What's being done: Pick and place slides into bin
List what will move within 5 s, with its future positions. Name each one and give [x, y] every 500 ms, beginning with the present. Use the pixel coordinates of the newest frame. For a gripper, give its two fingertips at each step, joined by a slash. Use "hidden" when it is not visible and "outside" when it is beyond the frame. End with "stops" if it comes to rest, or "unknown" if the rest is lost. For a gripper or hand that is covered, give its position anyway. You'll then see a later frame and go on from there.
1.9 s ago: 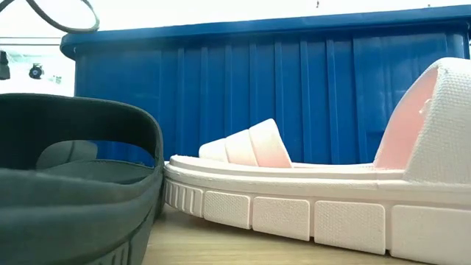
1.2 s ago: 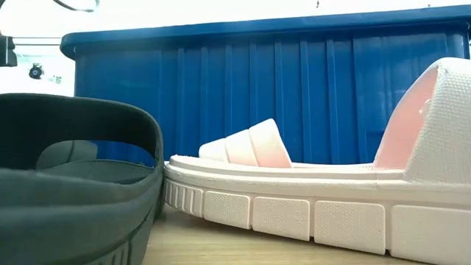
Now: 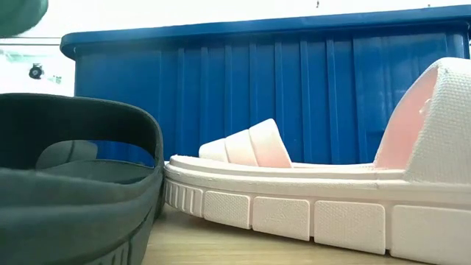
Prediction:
dark green slide: [11, 9] hidden hidden hidden [237, 11] [247, 48] hidden hidden hidden hidden hidden
left gripper: outside outside outside outside outside [243, 37]/[250, 33] [252, 63]/[259, 59] [269, 93]/[276, 89] [267, 111]/[276, 107] [259, 116]/[278, 111] [250, 121]/[280, 114]

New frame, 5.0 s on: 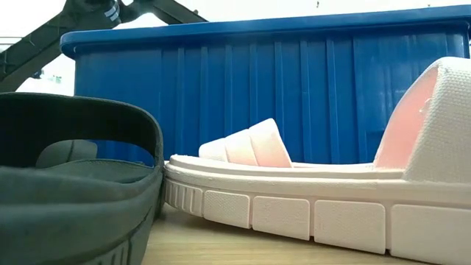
left gripper: [250, 121]/[280, 114] [253, 106]/[283, 99] [247, 69]/[276, 61] outside outside outside outside outside outside outside outside

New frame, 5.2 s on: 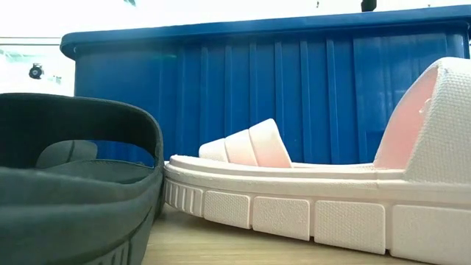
dark green slide: hidden hidden hidden hidden hidden [22, 25] hidden [205, 2] [222, 10] [250, 22] hidden
left gripper: outside outside outside outside outside outside outside outside outside [232, 15]/[239, 11] [230, 50]/[237, 47]

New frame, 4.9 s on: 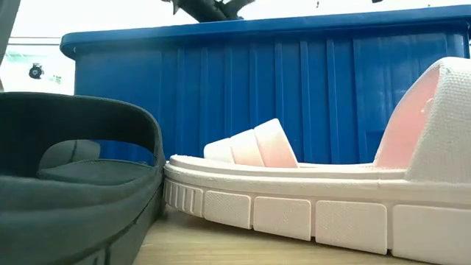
left gripper: [230, 43]/[237, 39] [232, 81]/[239, 77] [232, 107]/[239, 103] [224, 114]/[243, 110] [219, 105]/[243, 100] [213, 96]/[243, 90] [200, 50]/[224, 45] [205, 21]/[215, 18] outside outside outside

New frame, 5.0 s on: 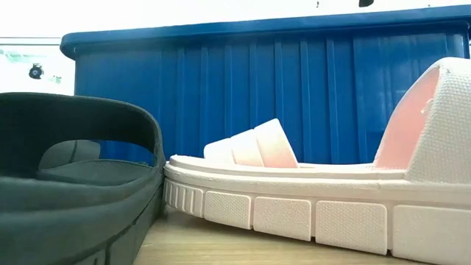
pink slide: [298, 163] [298, 163] [298, 163] [298, 163] [298, 163] [298, 163] [298, 163] [298, 163] [295, 163] [292, 163] [294, 152]
right gripper: outside outside outside outside outside outside [305, 47]/[344, 58] [278, 74]/[311, 94] [263, 90]/[294, 110] [249, 107]/[277, 125] [242, 109]/[263, 125]

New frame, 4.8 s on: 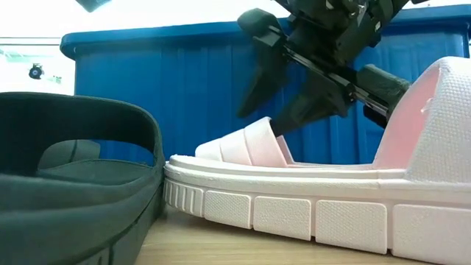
pink slide: [291, 163] [299, 136] [306, 97] [248, 38] [205, 4] [249, 9] [285, 13] hidden hidden hidden hidden
right gripper: [240, 116]/[266, 135] [244, 98]/[259, 109] [247, 61]/[254, 68] outside outside outside outside [305, 43]/[313, 44] [301, 59]/[309, 61] [298, 79]/[305, 81] [297, 100]/[307, 102]

